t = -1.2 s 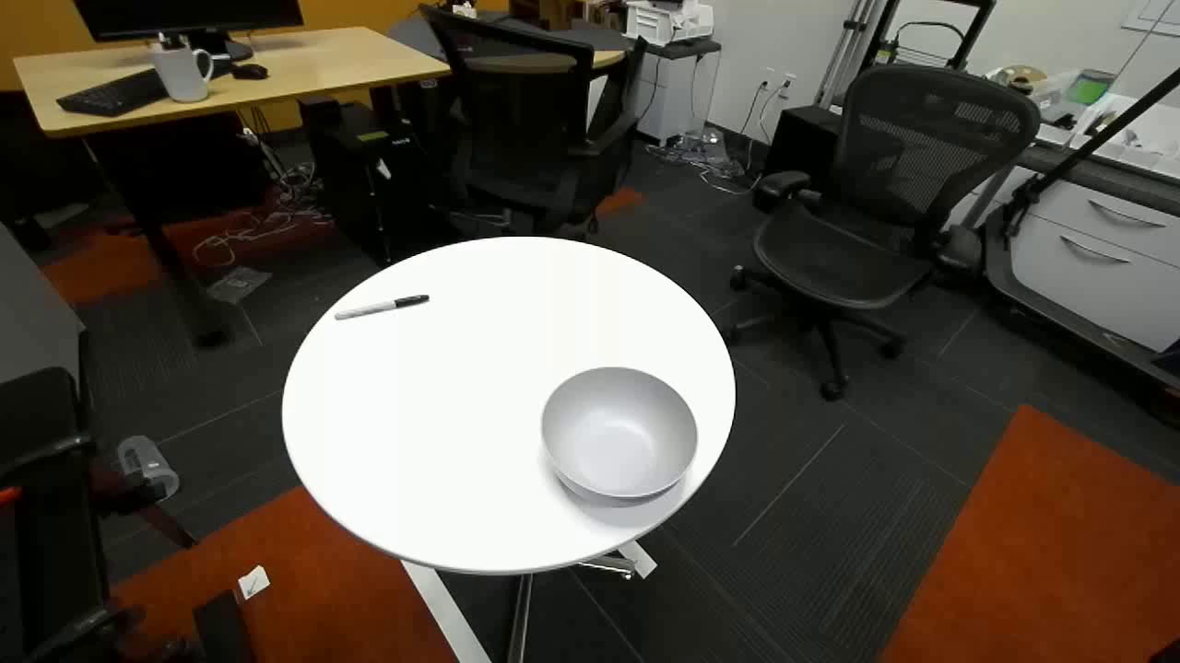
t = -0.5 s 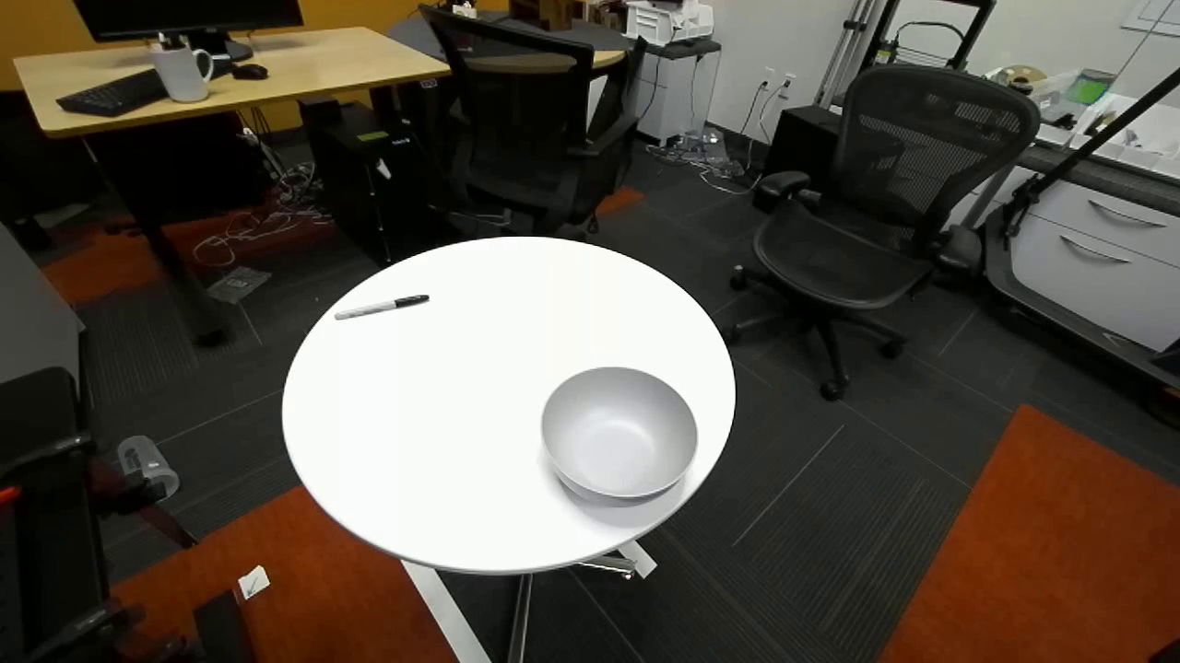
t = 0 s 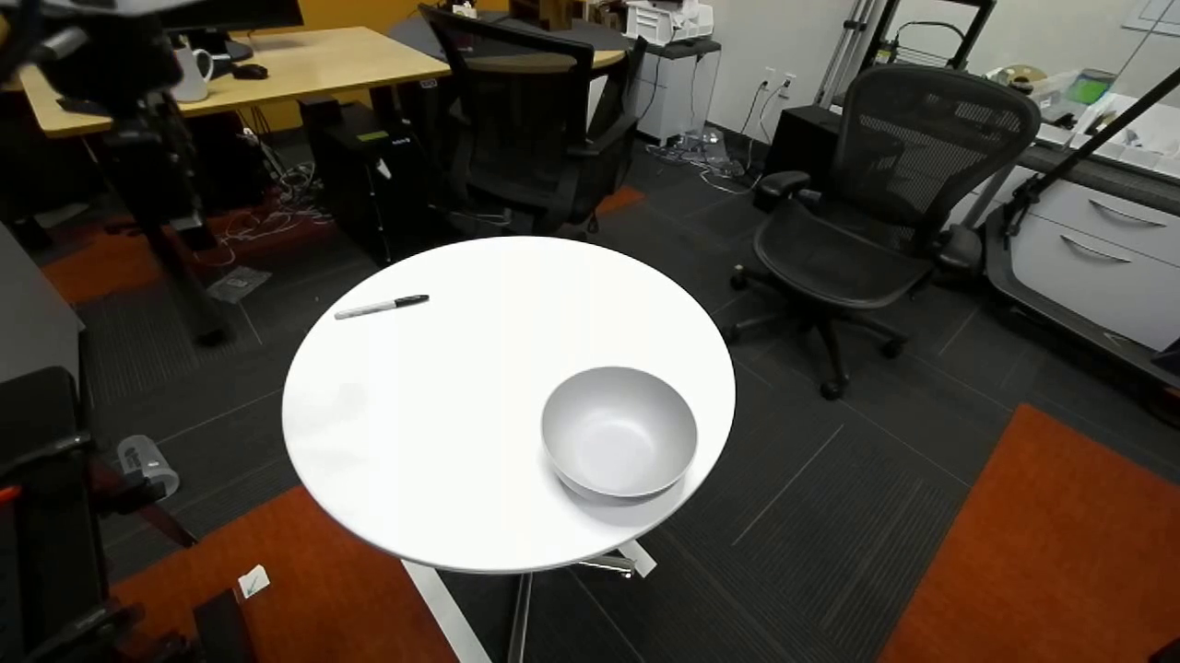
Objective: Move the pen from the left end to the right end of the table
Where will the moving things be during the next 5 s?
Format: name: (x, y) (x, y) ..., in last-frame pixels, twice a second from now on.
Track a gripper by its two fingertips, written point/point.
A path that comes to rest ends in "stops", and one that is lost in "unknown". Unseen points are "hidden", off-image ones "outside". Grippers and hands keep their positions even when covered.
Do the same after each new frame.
grey marker pen with black cap: (382, 308) (382, 308) (382, 308) (382, 308) (382, 308) (387, 309) (394, 311) (398, 316) (369, 365) (344, 402) (337, 418)
gripper: (215, 243)/(207, 194) (330, 257)/(322, 217) (394, 274)/(391, 240) (400, 294)/(395, 264) (400, 307)/(396, 277) (404, 306)/(401, 288) (408, 299)/(407, 294) (425, 315)/(425, 309) (397, 371)/(399, 364) (367, 415)/(372, 407) (366, 420)/(372, 410)

